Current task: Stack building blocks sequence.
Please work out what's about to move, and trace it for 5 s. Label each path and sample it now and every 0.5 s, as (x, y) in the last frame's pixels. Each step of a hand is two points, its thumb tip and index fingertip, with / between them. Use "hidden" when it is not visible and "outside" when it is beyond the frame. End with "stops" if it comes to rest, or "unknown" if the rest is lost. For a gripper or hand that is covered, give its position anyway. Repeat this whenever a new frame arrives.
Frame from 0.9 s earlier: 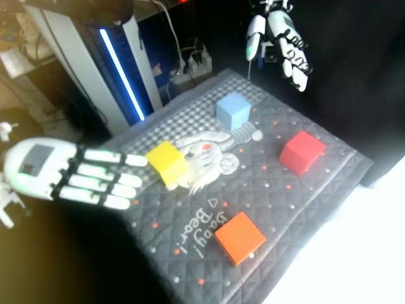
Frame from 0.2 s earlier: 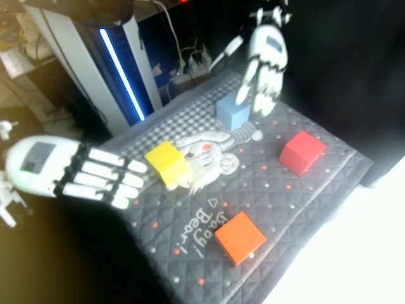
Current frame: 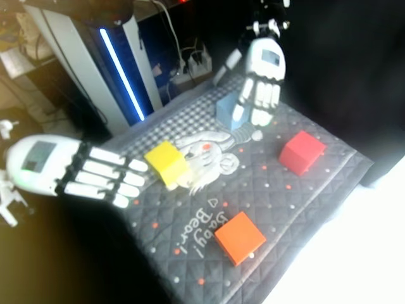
light blue cube: (233, 111) (233, 111) (237, 107) (282, 113) (312, 124) (313, 133) (312, 135) (314, 136) stops
left robot hand: (106, 170)/(147, 167) (106, 170)/(147, 168) (106, 170)/(146, 169) (107, 170)/(147, 169) (108, 170)/(147, 169) (108, 171)/(147, 170) (109, 171)/(148, 170) (106, 164)/(147, 158) (104, 158)/(147, 146) (110, 146)/(155, 125) (132, 138)/(179, 109)
right robot hand: (215, 84)/(236, 120) (216, 94)/(232, 129) (225, 92)/(236, 123) (263, 102)/(294, 132) (290, 116)/(331, 143) (291, 124)/(330, 152) (291, 126)/(328, 154) (284, 125)/(339, 158) (273, 114)/(348, 146) (250, 82)/(321, 94) (230, 63)/(282, 58)

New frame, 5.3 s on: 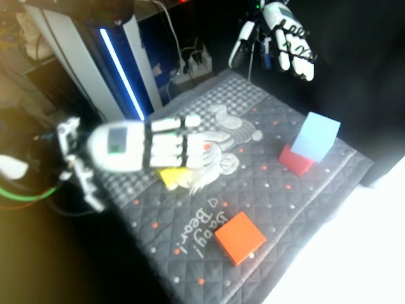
yellow cube: (166, 163) (166, 163) hidden hidden (221, 200) hidden (244, 220) (241, 226) stops
left robot hand: (149, 144)/(200, 120) (155, 156)/(202, 143) (157, 159)/(201, 151) (168, 168)/(210, 166) (207, 197)/(257, 202) (222, 212)/(276, 227) (223, 213)/(272, 228) (221, 219)/(269, 236) (220, 221)/(276, 241) (220, 220)/(289, 244) (216, 216)/(296, 232)
right robot hand: (230, 67)/(285, 69) (230, 69)/(283, 73) (230, 69)/(282, 74) (230, 69)/(281, 75) (228, 69)/(277, 76) stops

